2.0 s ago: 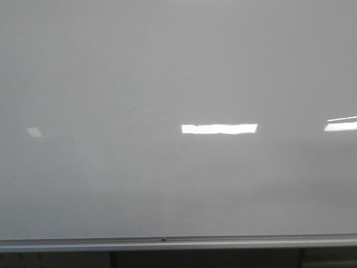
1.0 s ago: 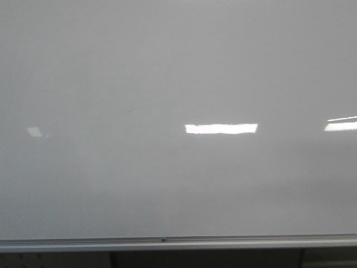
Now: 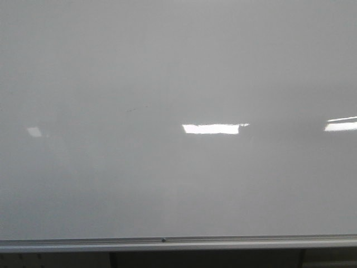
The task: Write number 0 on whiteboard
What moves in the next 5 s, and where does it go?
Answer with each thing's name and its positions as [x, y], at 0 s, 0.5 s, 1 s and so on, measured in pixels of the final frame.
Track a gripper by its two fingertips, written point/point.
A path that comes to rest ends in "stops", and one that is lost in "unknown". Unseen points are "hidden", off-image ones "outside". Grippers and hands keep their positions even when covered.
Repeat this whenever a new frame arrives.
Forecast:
white marker wrapped in tape: hidden hidden hidden hidden hidden hidden hidden hidden [27, 45] [90, 71] [123, 82]
robot's left gripper: outside outside outside outside outside outside outside outside outside [43, 160]/[44, 163] [24, 232]/[14, 242]

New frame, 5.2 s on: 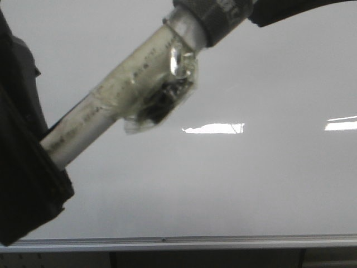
white marker wrapped in tape: [137, 87] [138, 86] [144, 80] [145, 80] [207, 127] [291, 96] [330, 39] [320, 12] [291, 9] [284, 18] [289, 27]
robot's left gripper: [26, 232]/[15, 241] [26, 231]/[16, 241] [39, 222]/[30, 231] [44, 219]/[33, 229] [82, 186]/[34, 239] [85, 184]/[39, 236] [73, 198]/[66, 205] [70, 201]/[70, 201] stops
robot's right gripper: outside outside/[235, 14] outside/[233, 9] outside/[231, 0] outside/[234, 7] [331, 33]/[343, 35] outside outside outside outside outside

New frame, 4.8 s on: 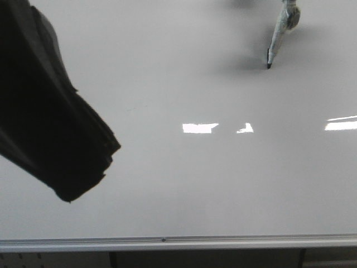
white marker wrapped in tape: [283, 25] [298, 30] [302, 21] [288, 14] [267, 14] [227, 6] [223, 28] [167, 30] [153, 31] [148, 42] [62, 59]
robot's left gripper: [71, 200]/[71, 200] [71, 200]/[71, 200] [71, 200]/[71, 200] [71, 200]/[71, 200] [71, 200]/[71, 200] [82, 191]/[81, 193] [141, 96]/[166, 109] [157, 91]/[189, 88] [161, 98]/[167, 98] [144, 115]/[147, 118] [59, 116]/[63, 119]

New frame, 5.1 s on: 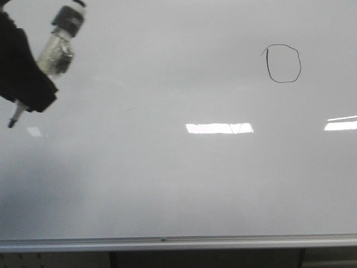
robot's left gripper: [38, 112]/[43, 113] outside outside outside outside outside outside outside stops

